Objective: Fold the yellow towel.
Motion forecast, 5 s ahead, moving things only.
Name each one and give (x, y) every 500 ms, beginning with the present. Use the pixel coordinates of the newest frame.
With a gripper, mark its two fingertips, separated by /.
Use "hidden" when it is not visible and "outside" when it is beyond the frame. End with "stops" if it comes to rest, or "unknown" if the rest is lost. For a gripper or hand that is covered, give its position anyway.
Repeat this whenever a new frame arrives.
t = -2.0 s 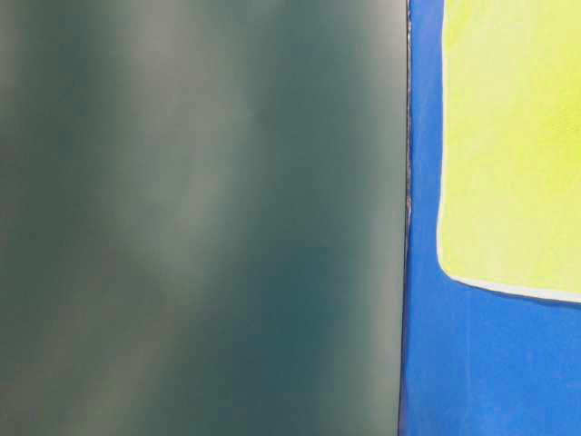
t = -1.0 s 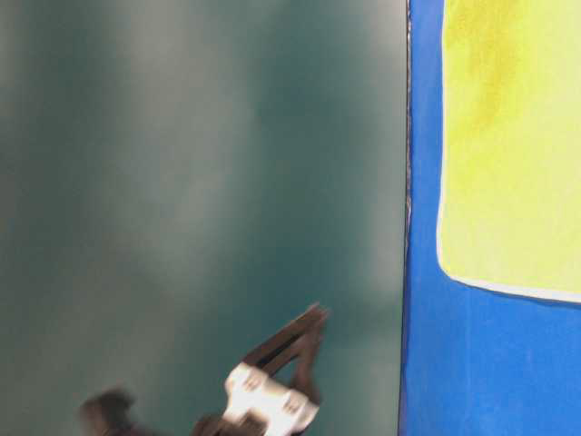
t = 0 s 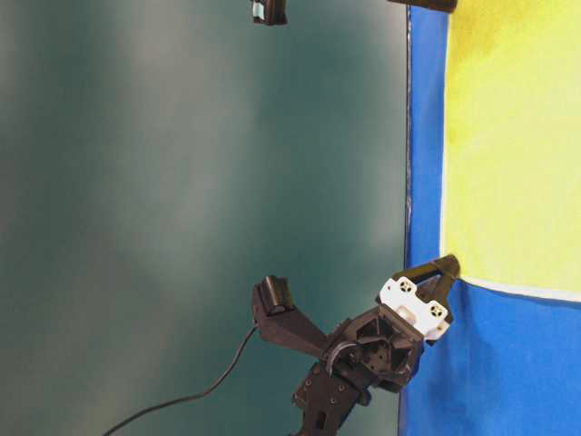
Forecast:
yellow towel: (514, 141) (513, 141) (486, 138) (513, 141) (533, 145) (543, 147) (543, 147) (543, 147) (543, 147) (525, 149) (502, 151)
robot's left gripper: (418, 274)/(439, 247) (436, 264)/(440, 260) (374, 254)/(378, 250) (423, 249)/(428, 246) (532, 261)/(542, 263) (578, 270)/outside (530, 254)/outside (408, 236)/(442, 236) (449, 235)/(485, 229) (490, 246)/(518, 240) (515, 252)/(523, 251)
robot's right gripper: (450, 18)/outside (445, 11)/(438, 2) outside outside outside outside outside outside outside outside outside

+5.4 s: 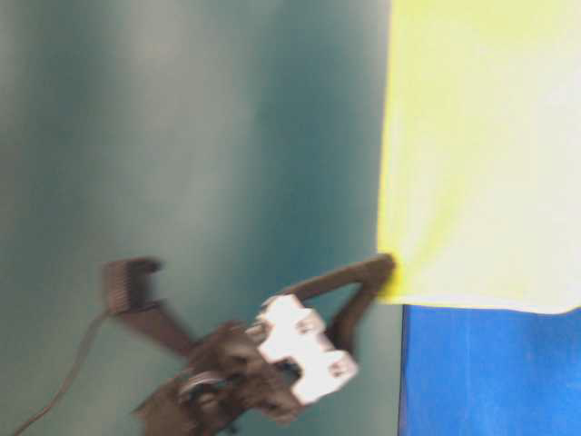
yellow towel: (483, 153) (447, 142) (411, 131) (409, 132) (412, 114) (431, 45) (480, 53) (500, 108) (505, 150) (512, 166) (514, 174)
robot's left gripper: (384, 255)/(389, 254) (321, 258)/(324, 257) (312, 220)/(317, 220) (261, 110)/(265, 109) (280, 74)/(286, 71) outside outside (502, 107)/(513, 104) (508, 131)/(520, 129) (460, 176)/(533, 190) (292, 303)/(319, 329)
robot's right gripper: outside outside outside (271, 120)/(270, 110) (266, 153)/(265, 142) (271, 86)/(270, 76) (312, 81)/(309, 72) (342, 190)/(338, 180) (341, 196)/(337, 185) (351, 197)/(340, 165) (273, 150)/(270, 123)

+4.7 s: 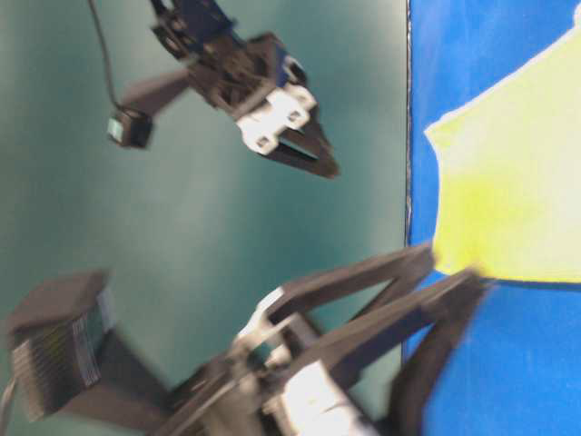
yellow towel: (514, 174) (514, 174) (514, 174) (514, 174) (514, 174) (515, 171) (513, 166) (500, 167) (484, 168) (487, 165) (519, 161)
robot's left gripper: (412, 229)/(472, 257) (224, 353)/(235, 374) (222, 398)/(227, 417) (247, 345)/(255, 343) (351, 263)/(369, 241) (420, 265)/(441, 240) (433, 250)/(438, 246) (391, 248)/(396, 244) (368, 240)/(373, 237) (380, 263)/(386, 262) (498, 280)/(508, 281)
robot's right gripper: (329, 188)/(320, 156) (240, 104)/(244, 87) (234, 27)/(247, 24) (282, 71)/(283, 53) (383, 128)/(369, 98) (449, 146)/(430, 115) (449, 131)/(443, 120) (401, 129)/(396, 117) (370, 121)/(367, 109) (374, 93)/(369, 84) (449, 63)/(439, 59)

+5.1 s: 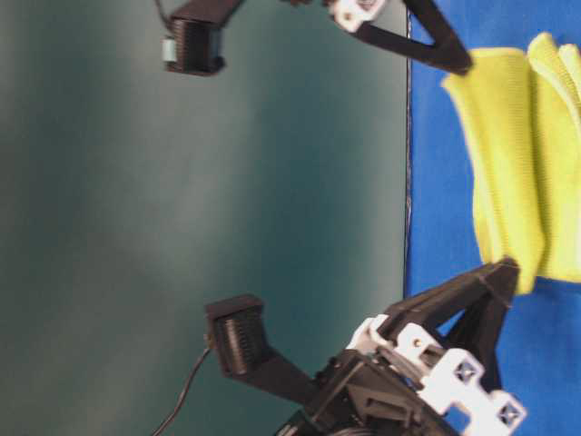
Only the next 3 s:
robot's left gripper: (515, 278)/(525, 280) (529, 262)/(542, 263) (470, 247)/(518, 253) (261, 344)/(276, 369) outside outside outside
robot's right gripper: (472, 63)/(460, 59) (506, 68)/(492, 64) (502, 65)/(468, 58) (299, 8)/(297, 17) outside outside outside

